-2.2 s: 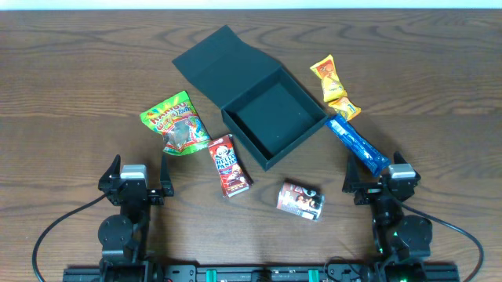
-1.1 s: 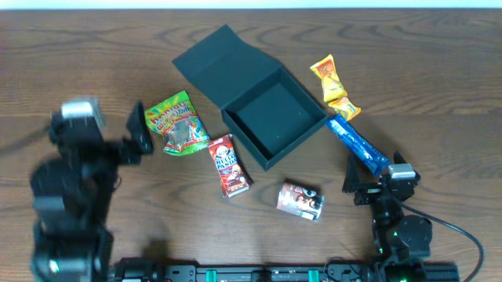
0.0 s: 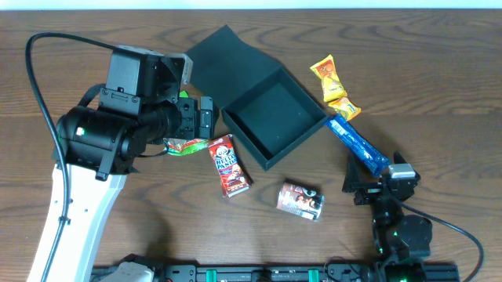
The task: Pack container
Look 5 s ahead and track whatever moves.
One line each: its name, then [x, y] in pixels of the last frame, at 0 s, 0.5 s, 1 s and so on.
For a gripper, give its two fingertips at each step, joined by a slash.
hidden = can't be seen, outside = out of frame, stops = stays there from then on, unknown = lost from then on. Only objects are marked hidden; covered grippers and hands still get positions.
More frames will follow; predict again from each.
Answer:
red Hello Panda packet: [229, 165] [229, 165] [229, 165] [229, 165] [229, 165] [228, 166] [225, 167] [232, 148] [246, 128] [257, 115] [257, 124]
robot's left gripper: [172, 107]/[215, 112] [160, 153]/[201, 143] [204, 181]/[240, 169] [211, 175]/[243, 163] [209, 174]/[241, 162] [216, 171]/[235, 163] [215, 172]/[227, 169] [223, 149]/[234, 145] [236, 124]/[246, 118] [250, 115]/[259, 109] [249, 125]/[258, 119]

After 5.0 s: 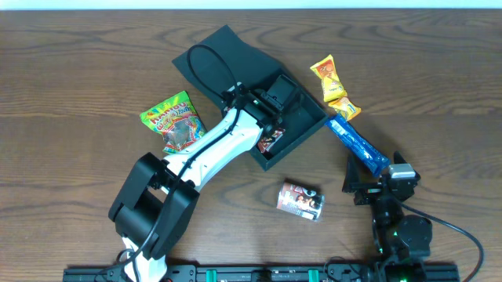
robot's left gripper: [249, 125]/[258, 119] [247, 132]/[261, 122] [247, 130]/[262, 119] [253, 111]/[260, 106] [254, 120]/[254, 119] [251, 126]/[251, 125] [254, 120]/[254, 120] [199, 140]/[200, 140] [171, 156]/[172, 155] [134, 162]/[178, 170] [134, 150]/[185, 163]
robot's right gripper: [350, 156]/[393, 153] [350, 156]/[393, 153] [350, 156]/[393, 153] [350, 156]/[393, 153] [350, 156]/[393, 153] [350, 156]/[393, 153] [350, 156]/[393, 153] [350, 156]/[393, 153] [350, 156]/[393, 153] [350, 169]/[391, 163] [348, 169]/[388, 166]

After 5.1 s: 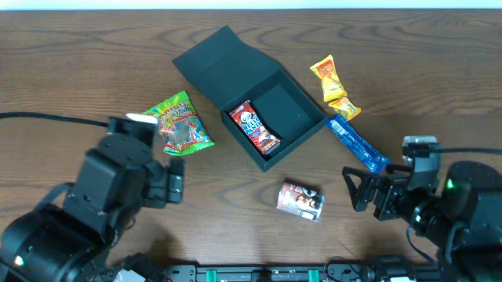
robot's right gripper: [344, 169]/[383, 167] [324, 179]/[363, 186] [302, 193]/[345, 193] [301, 195]/[343, 202] [293, 166]/[308, 206] [294, 179]/[303, 218] [302, 181]/[312, 219] [299, 178]/[309, 216] [299, 183]/[306, 208] [291, 173]/[305, 192] [290, 196]/[313, 200]

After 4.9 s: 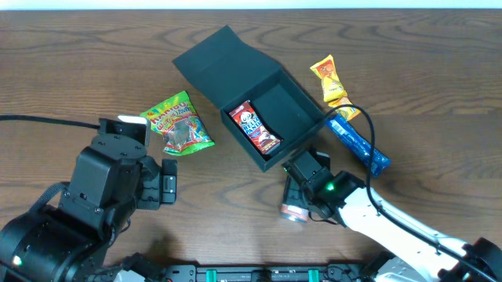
red Hello Panda packet: [255, 128] [255, 128] [255, 128] [256, 128] [258, 128] [258, 128] [258, 128] [258, 127] [256, 117] [255, 108] [253, 102]
small Pringles can: [298, 199] [308, 183] hidden hidden hidden [300, 117] [300, 117] [299, 116] [294, 114] [290, 112] [284, 114]
dark green box with hinged lid: [250, 99] [250, 99] [250, 99] [251, 99] [253, 100] [253, 100] [253, 100] [254, 99] [261, 90] [269, 81] [274, 78]
robot's right gripper: [287, 191]/[310, 197] [296, 177]/[321, 175] [287, 129]/[311, 122] [274, 124]/[294, 112] [267, 123]/[292, 106] [309, 93]/[309, 93] [306, 104]/[319, 97] [305, 109]/[315, 101] [311, 106]/[322, 99] [313, 114]/[313, 114] [310, 128]/[310, 128]

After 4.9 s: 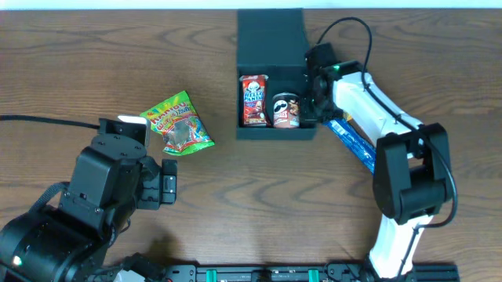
red Hello Panda packet: [254, 100] [249, 111] [245, 122] [244, 128] stops
small Pringles can: [286, 110] [278, 125] [272, 133] [274, 139] [281, 138] [287, 138] stops
long blue snack bar: [358, 144] hidden hidden hidden hidden [358, 144] [358, 144] [358, 144] [357, 144] [351, 145] [338, 138]
dark green box with hinged lid: [275, 74] [272, 87] [267, 94] [265, 99] stops
robot's right gripper: [311, 121]/[311, 121] [301, 131]/[301, 131] [303, 143]/[303, 143] [303, 146]/[306, 145] [316, 136]/[320, 136] [324, 132]/[357, 124] [342, 141]/[370, 123] [344, 148]/[367, 132] [345, 146]/[361, 134] [344, 140]/[352, 137] [324, 140]/[331, 140]

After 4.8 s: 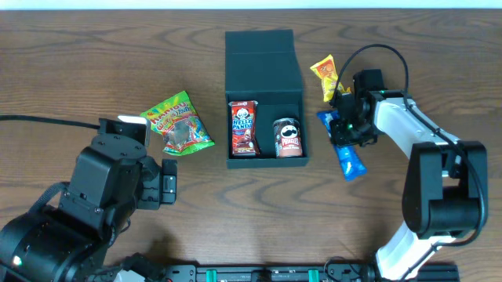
small Pringles can: [288, 138] [288, 138] [288, 138] [288, 138] [287, 138] [287, 139] [284, 138] [278, 136] [273, 135] stops
long blue snack bar: [342, 145] [333, 128] [320, 117] [307, 117] [303, 118] [298, 120] [295, 121] stops
robot's right gripper: [332, 141]/[339, 139] [320, 132]/[326, 132] [314, 112]/[321, 111] [303, 107]/[310, 108] [295, 112]/[302, 113] [293, 117]/[299, 118] [287, 116]/[293, 117] [281, 117]/[288, 117] [288, 116]/[295, 116] [287, 114]/[301, 114] [299, 106]/[299, 106]

